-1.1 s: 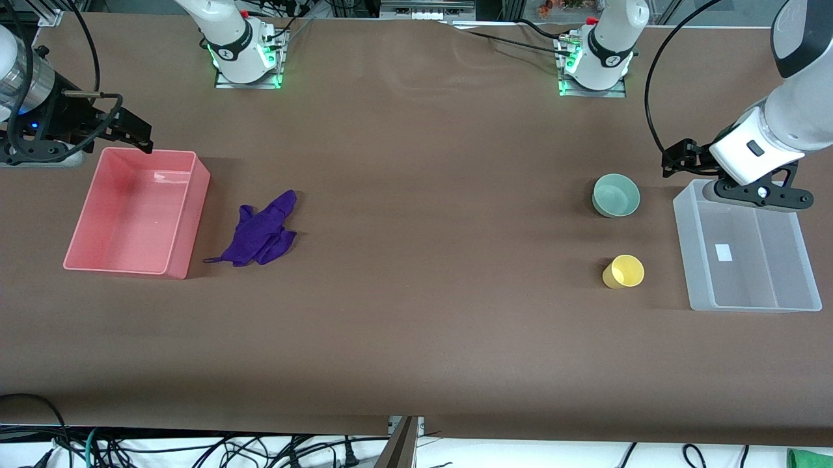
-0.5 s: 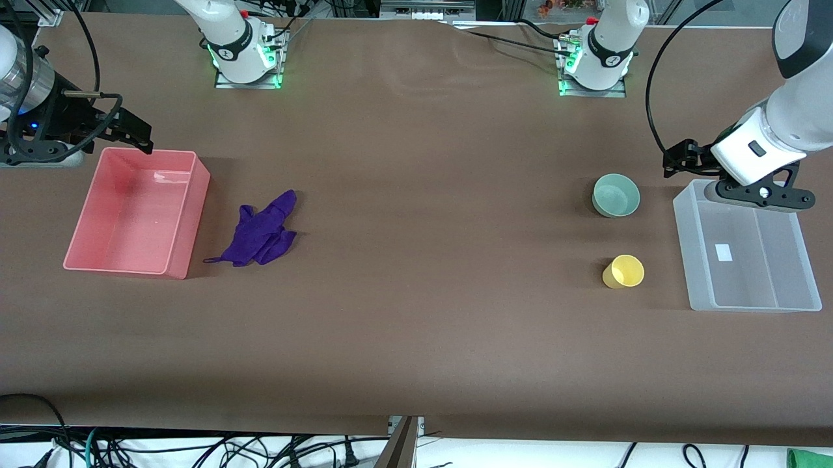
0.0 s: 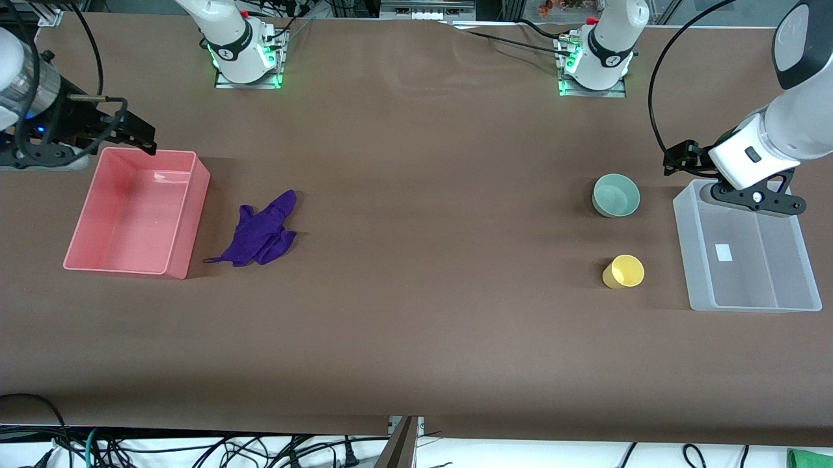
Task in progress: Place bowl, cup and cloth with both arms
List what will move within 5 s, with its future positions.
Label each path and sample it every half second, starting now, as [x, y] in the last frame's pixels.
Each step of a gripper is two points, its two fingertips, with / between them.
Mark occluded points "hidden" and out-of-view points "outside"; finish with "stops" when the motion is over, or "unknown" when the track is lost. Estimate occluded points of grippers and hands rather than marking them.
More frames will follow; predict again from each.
purple cloth: [260, 233] [260, 233] [260, 233] [262, 233] [265, 231] [241, 230] [209, 227] [178, 224] [160, 222] stops
green bowl: [616, 195] [616, 195] [616, 195] [616, 195] [612, 192] [653, 191] [683, 210] [713, 228] [730, 239] [730, 239] hidden
robot's left gripper: [668, 170]/[717, 180] [668, 172]/[716, 183] [639, 195]/[670, 217] [616, 194]/[637, 216] [617, 209]/[621, 214] [671, 211]/[672, 212] [780, 236]/[781, 237] [741, 255]/[743, 257] [749, 249]/[772, 267] [662, 253]/[695, 263] [623, 264]/[645, 266]
robot's right gripper: [100, 151]/[153, 151] [189, 207]/[230, 204] [237, 224]/[272, 220] [262, 235]/[293, 230] [276, 235]/[283, 234] [220, 221]/[222, 221] [113, 195]/[115, 194] [114, 198]/[117, 197] [104, 205]/[135, 199] [118, 194]/[165, 186] [116, 188]/[166, 182]

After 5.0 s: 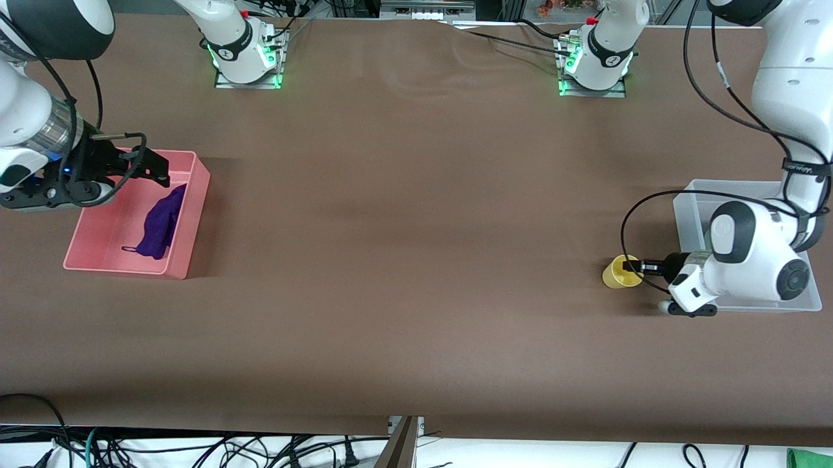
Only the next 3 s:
yellow cup: [623, 272] [631, 272] [724, 235] [735, 230] stops
robot's left gripper: [623, 264]/[645, 266] [636, 272]/[637, 272] [731, 238]/[732, 239] [746, 236]/[748, 237] [742, 239]/[749, 242] [735, 232]/[774, 246] [685, 207]/[733, 217]

